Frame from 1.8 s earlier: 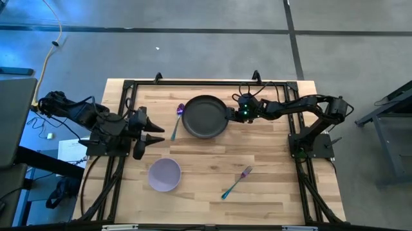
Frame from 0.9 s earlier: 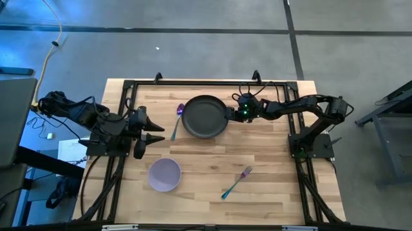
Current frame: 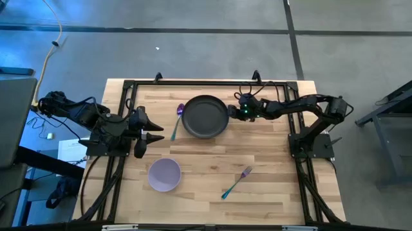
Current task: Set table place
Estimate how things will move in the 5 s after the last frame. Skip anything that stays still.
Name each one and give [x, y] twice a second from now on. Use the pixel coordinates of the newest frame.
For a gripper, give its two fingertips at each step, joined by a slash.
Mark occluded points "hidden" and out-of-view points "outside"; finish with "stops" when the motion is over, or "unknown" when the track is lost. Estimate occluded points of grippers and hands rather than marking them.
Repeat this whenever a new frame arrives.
black plate: [205, 117] [205, 117] [205, 117] [204, 117] [202, 116] [201, 116] [201, 116] [201, 116] [202, 119] [203, 125] [206, 131]
robot's right gripper: [227, 115]/[231, 116] [227, 116]/[231, 117] [227, 116]/[231, 117] [227, 116]/[231, 118] [225, 119]/[229, 121] [223, 118]/[227, 118] [223, 118]/[228, 118] [221, 119]/[226, 120] [222, 119]/[225, 120] [223, 121]/[224, 121] [226, 129]/[226, 129]

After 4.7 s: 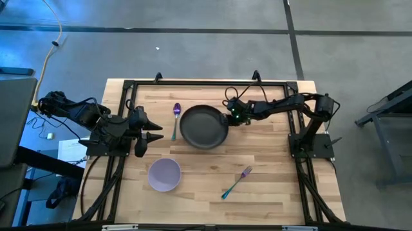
black plate: [204, 127] [208, 133] [211, 139] [214, 144] stops
robot's left gripper: [163, 129]/[164, 136] [163, 129]/[164, 136] [163, 128]/[164, 135] [163, 128]/[164, 135] [163, 128]/[164, 135] [163, 128]/[164, 135] [163, 128]/[164, 134] [163, 128]/[164, 134] [164, 129]/[166, 136] [160, 139]/[162, 145] [155, 146]/[157, 152]
robot's right gripper: [225, 124]/[225, 124] [231, 129]/[231, 129] [235, 132]/[235, 132] [235, 135]/[235, 135] [235, 136]/[235, 136] [232, 136]/[234, 136] [230, 137]/[235, 135] [233, 135]/[239, 133] [236, 123]/[241, 118] [236, 126]/[238, 117] [237, 129]/[238, 119]

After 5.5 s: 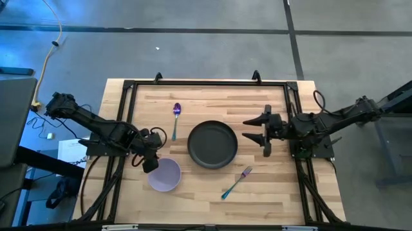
lavender bowl: [164, 175] [164, 175] [164, 175] [164, 175] [165, 174] [168, 172] [180, 161] [194, 147] [207, 141] [210, 140] [213, 140]
robot's left gripper: [157, 152]/[159, 158] [156, 154]/[158, 160] [158, 159]/[160, 165] [160, 159]/[161, 165] [163, 159]/[163, 160] [163, 159]/[163, 159] [173, 147]/[173, 147] [186, 134]/[186, 134] [201, 129]/[201, 129] [203, 128]/[203, 128] [205, 128]/[205, 128]
robot's right gripper: [242, 133]/[242, 123] [257, 136]/[256, 127] [256, 138]/[254, 128] stops

